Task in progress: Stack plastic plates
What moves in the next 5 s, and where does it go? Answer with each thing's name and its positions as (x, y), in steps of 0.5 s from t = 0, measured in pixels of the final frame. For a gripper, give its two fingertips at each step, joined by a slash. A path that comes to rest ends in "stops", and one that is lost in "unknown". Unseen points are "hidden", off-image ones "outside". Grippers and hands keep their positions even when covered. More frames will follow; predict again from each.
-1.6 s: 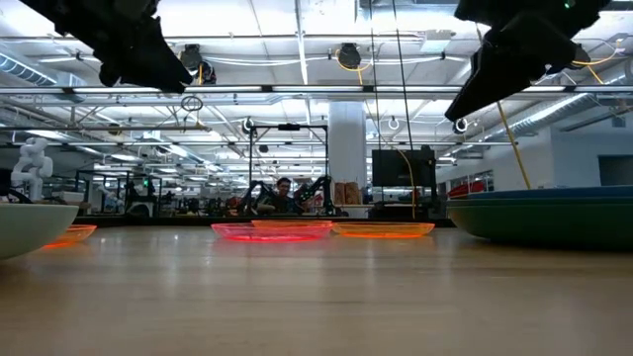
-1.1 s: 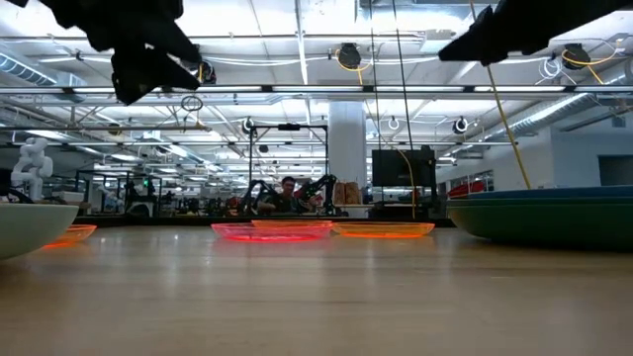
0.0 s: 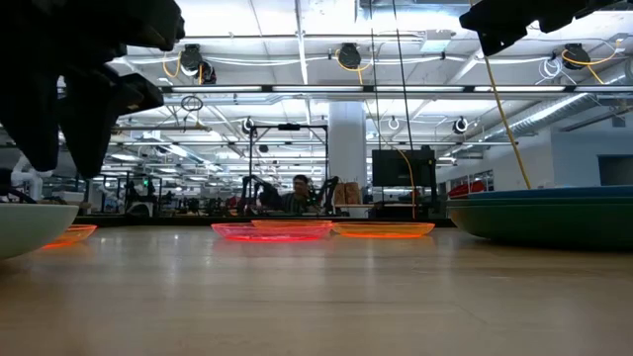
pale green plate: (24, 228) (24, 228) (24, 229) (26, 230) (34, 225) (93, 178) (232, 78) (284, 67) (292, 81) (293, 82) (298, 74)
robot's left gripper: (95, 177)/(52, 170) (104, 178)/(64, 171) (103, 178)/(63, 171) (92, 222)/(47, 224) (78, 239)/(51, 242) (129, 147)/(127, 147) (232, 28)/(232, 28) (257, 40)/(257, 40) (256, 55)/(256, 55) (251, 53)/(252, 53) (256, 45)/(257, 45)
robot's right gripper: (468, 14)/(460, 21) (469, 18)/(461, 25) (470, 19)/(461, 26) (470, 21)/(462, 28) (470, 21)/(462, 29) (469, 22)/(461, 29) (450, 44)/(445, 51) (428, 40)/(426, 47) (391, 62)/(395, 67) (361, 24)/(375, 30) (356, 41)/(370, 46)

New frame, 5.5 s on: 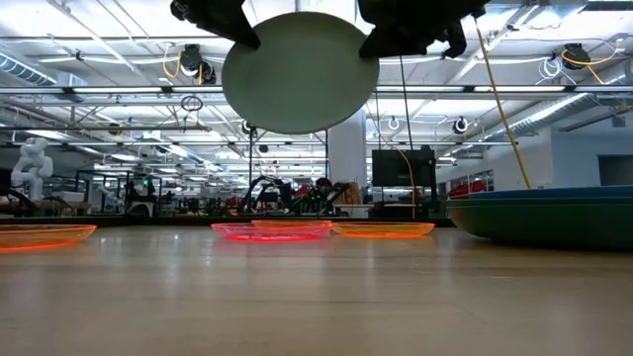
pale green plate: (300, 73) (322, 79) (353, 90) (490, 105) (559, 163) (568, 185) stops
robot's left gripper: (257, 43)/(259, 44) (259, 43)/(266, 43) (255, 34)/(265, 37) (255, 35)/(266, 38) (256, 34)/(265, 38) (250, 44)/(259, 48) (232, 72)/(235, 69) (219, 61)/(223, 50) (241, 91)/(253, 86) (282, 176)/(292, 179) (274, 225)/(281, 238)
robot's right gripper: (362, 49)/(363, 49) (359, 45)/(359, 45) (393, 86)/(393, 86) (529, 133)/(529, 133) (547, 139)/(549, 139) (510, 128)/(515, 132) (432, 71)/(432, 77) (451, 46)/(446, 51) (474, 34)/(467, 41) stops

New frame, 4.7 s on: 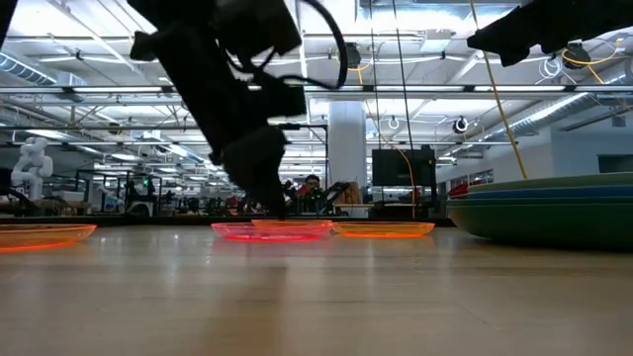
translucent pink plate: (271, 231) (271, 231) (271, 231) (268, 230) (269, 210) (293, 151) (319, 124) (329, 115) (341, 101) (345, 99) (350, 101)
robot's left gripper: (277, 207)/(286, 216) (274, 228)/(281, 241) (275, 232)/(278, 240) (272, 235)/(272, 236) (276, 202)/(276, 202) (297, 109)/(297, 109) (318, 82)/(318, 81) (325, 69)/(325, 69) (335, 54)/(336, 53) (336, 46)/(336, 46) (336, 47)/(336, 46)
robot's right gripper: (476, 35)/(469, 41) (476, 36)/(469, 43) (476, 36)/(469, 43) (476, 38)/(469, 44) (476, 38)/(469, 44) (456, 42)/(449, 48) (422, 26)/(411, 36) (398, 27)/(385, 37) (389, 38)/(377, 45) (395, 40)/(388, 43) (396, 38)/(393, 40)

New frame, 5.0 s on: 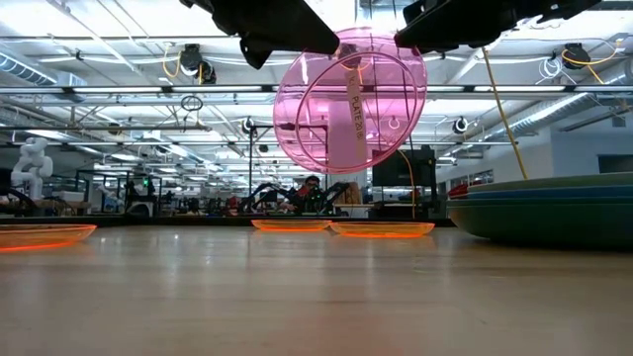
translucent pink plate: (350, 101) (348, 98) (355, 93) (362, 89) (408, 98) (492, 123) (534, 131) (543, 130) hidden hidden hidden
robot's left gripper: (336, 47)/(336, 46) (336, 47)/(336, 46) (337, 55)/(337, 45) (327, 39)/(324, 20) (287, 35)/(277, 18) (271, 61)/(259, 51) (269, 64)/(256, 54) (261, 72)/(249, 63) (261, 72)/(249, 63) (261, 73)/(250, 62) (271, 77)/(264, 66)
robot's right gripper: (396, 38)/(393, 40) (395, 39)/(395, 40) (395, 41)/(395, 41) (394, 44)/(394, 44) (421, 60)/(421, 60) (497, 91)/(497, 91) (531, 92)/(531, 92) (538, 92)/(536, 93) (541, 94)/(538, 96) (494, 74)/(492, 76) (470, 56)/(466, 57)

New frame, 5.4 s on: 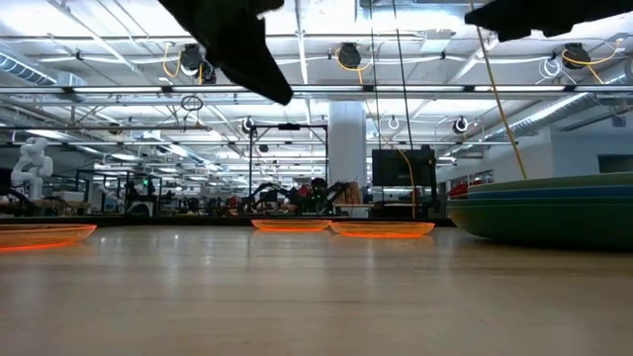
translucent orange plate: (291, 225) (291, 225) (291, 225) (291, 225) (291, 225) (291, 225) (289, 225) (285, 224) (282, 223) (291, 201) (311, 175)
robot's left gripper: (289, 101)/(291, 96) (295, 149)/(301, 151) (290, 185)/(297, 191) (290, 193)/(296, 199) (286, 217)/(292, 224) (287, 221)/(292, 229) (287, 221)/(291, 229) (287, 224)/(289, 227) (290, 220)/(291, 221) (296, 199)/(296, 199) (316, 161)/(316, 161)
robot's right gripper: (469, 17)/(465, 19) (494, 18)/(489, 21) outside outside/(536, 1) (544, 4)/(535, 8) (543, 5)/(535, 9) (536, 15)/(528, 19) stops

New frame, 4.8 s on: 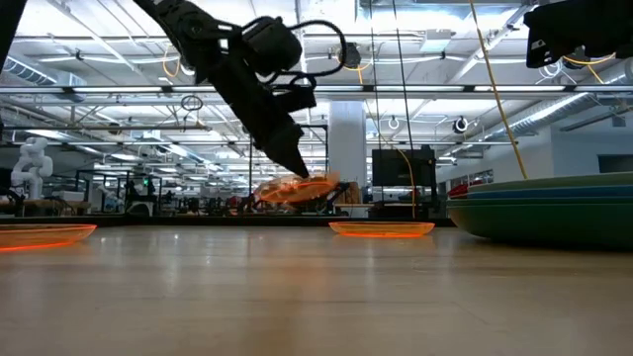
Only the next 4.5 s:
translucent orange plate: (296, 188) (334, 156) (351, 137) (350, 140) (341, 145) (343, 144) (344, 143) (347, 141) (355, 138) (362, 135)
robot's left gripper: (306, 175)/(306, 175) (339, 138)/(339, 138) (361, 103)/(361, 103) (351, 105)/(351, 104) (338, 115)/(338, 115) (340, 113)/(340, 113) (341, 111)/(341, 110) (343, 108)/(343, 108) stops
robot's right gripper: (536, 15)/(528, 19) (535, 11)/(528, 15) (502, 27)/(497, 31) (432, 40)/(428, 42) (398, 36)/(387, 44) (410, 87)/(397, 87) (396, 109)/(384, 105) (389, 111)/(381, 109) stops

